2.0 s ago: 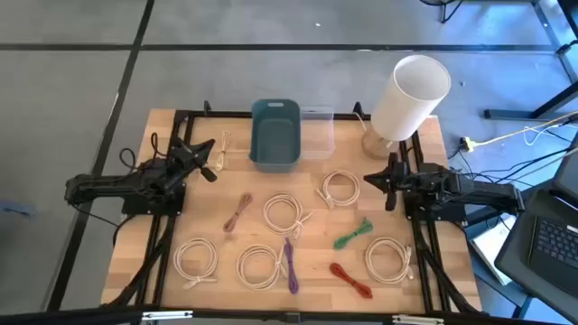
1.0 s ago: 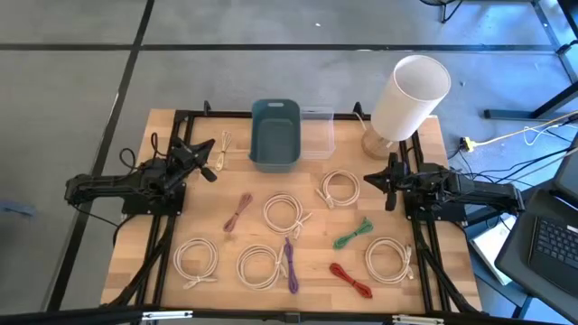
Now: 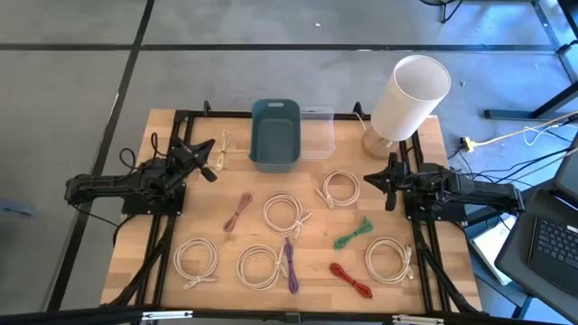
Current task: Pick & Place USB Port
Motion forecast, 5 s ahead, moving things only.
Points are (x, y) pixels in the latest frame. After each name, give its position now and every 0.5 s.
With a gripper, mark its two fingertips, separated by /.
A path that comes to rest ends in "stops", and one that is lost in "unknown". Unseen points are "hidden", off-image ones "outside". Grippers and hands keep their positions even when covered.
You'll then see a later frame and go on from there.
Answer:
robot's left gripper: (215, 140)/(215, 140) (217, 142)/(217, 142) (223, 151)/(223, 151) (226, 160)/(226, 160) (227, 162)/(227, 163) (228, 162)/(228, 163) (212, 144)/(215, 147) (220, 146)/(226, 151) (219, 152)/(225, 155) (221, 151)/(227, 154) (220, 146)/(220, 146)
robot's right gripper: (364, 179)/(364, 177) (367, 169)/(367, 167) (370, 165)/(370, 164) (368, 185)/(367, 183) (383, 208)/(382, 206) (332, 233)/(331, 231) (324, 211)/(324, 210) stops

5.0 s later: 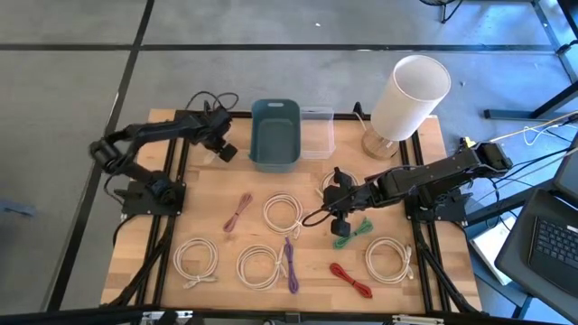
small white USB cable: (215, 145) (242, 135) (221, 178) (253, 182) (275, 185) (279, 186) (284, 185) (296, 185) (304, 174) (315, 136) (316, 128)
robot's left gripper: (220, 146)/(220, 146) (244, 142)/(244, 142) (230, 179)/(230, 179) (263, 187)/(263, 188) (282, 189)/(282, 190) (281, 189)/(281, 189) (287, 188)/(286, 188) (294, 188)/(294, 190) (275, 157)/(278, 169) (254, 162)/(258, 174) (254, 165)/(258, 177)
robot's right gripper: (322, 210)/(322, 208) (321, 206)/(321, 205) (306, 202)/(307, 200) (290, 197)/(290, 195) (284, 204)/(284, 195) (282, 197)/(283, 179) (281, 194)/(281, 179) (280, 186)/(280, 184) (296, 170)/(296, 170) (311, 120)/(312, 120) (304, 113)/(304, 113)

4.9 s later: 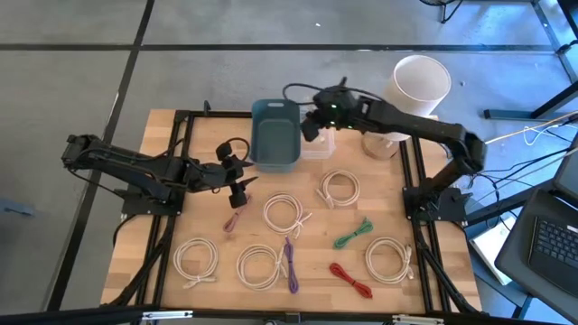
robot's right gripper: (305, 115)/(306, 114) (309, 116)/(309, 116) (310, 118)/(310, 118) (310, 122)/(310, 122) (311, 128)/(311, 128) (311, 130)/(312, 130) (311, 128)/(311, 128) (312, 124)/(312, 124) (313, 121)/(313, 120) (313, 127)/(314, 127) (312, 132)/(315, 131)

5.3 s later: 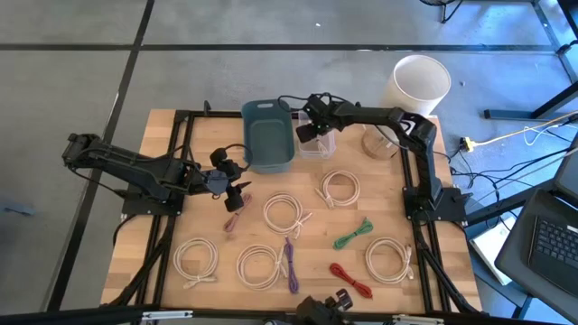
pink USB cable: (238, 212) (238, 212) (238, 212) (238, 212) (238, 212) (238, 212) (240, 211) (253, 205) (280, 206) (285, 202) (289, 199)
robot's left gripper: (247, 171)/(251, 182) (247, 172)/(251, 183) (249, 175)/(252, 186) (247, 181)/(251, 192) (226, 194)/(233, 202) (237, 211)/(243, 220) (237, 209)/(237, 210) (254, 206)/(255, 206) (286, 202)/(285, 203) (296, 198)/(295, 199) (295, 197)/(294, 198)
robot's right gripper: (310, 131)/(317, 129) (307, 115)/(313, 111) (326, 167)/(330, 161) (339, 226)/(342, 218) (340, 218)/(344, 210) (341, 218)/(344, 211) (340, 215)/(343, 208) (333, 210)/(337, 203) (313, 211)/(316, 203) (294, 197)/(297, 189) (289, 198)/(291, 192)

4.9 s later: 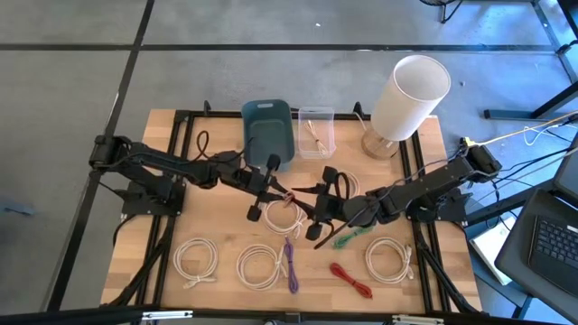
pink USB cable: (289, 199) (290, 199) (314, 175) (311, 133) (316, 104) (300, 103) (309, 109) (315, 120) (314, 127) (314, 130) (316, 134)
robot's left gripper: (295, 196)/(295, 198) (296, 194)/(294, 200) (282, 178)/(281, 194) (270, 180)/(271, 195) stops
robot's right gripper: (289, 198)/(292, 190) (292, 191)/(292, 191) (327, 176)/(327, 176) (318, 133)/(318, 133) (318, 102)/(318, 102) (298, 94)/(298, 94) (309, 102)/(309, 102) (314, 113)/(314, 113) (315, 121)/(315, 121) (314, 121)/(314, 121) (315, 126)/(315, 126)

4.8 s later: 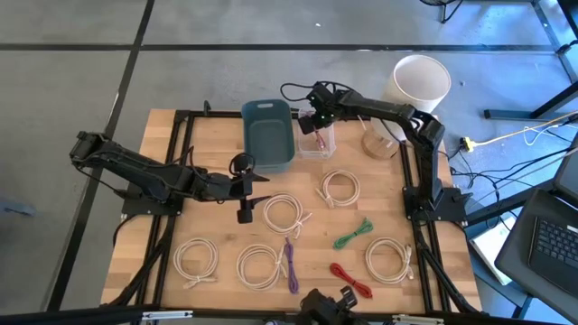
robot's right gripper: (315, 124)/(315, 124) (317, 131)/(317, 131) (315, 130)/(316, 129) (313, 125)/(318, 123) (317, 151)/(320, 147) (333, 229)/(334, 223) (359, 237)/(359, 230) (364, 239)/(363, 233) (355, 240)/(353, 231) stops

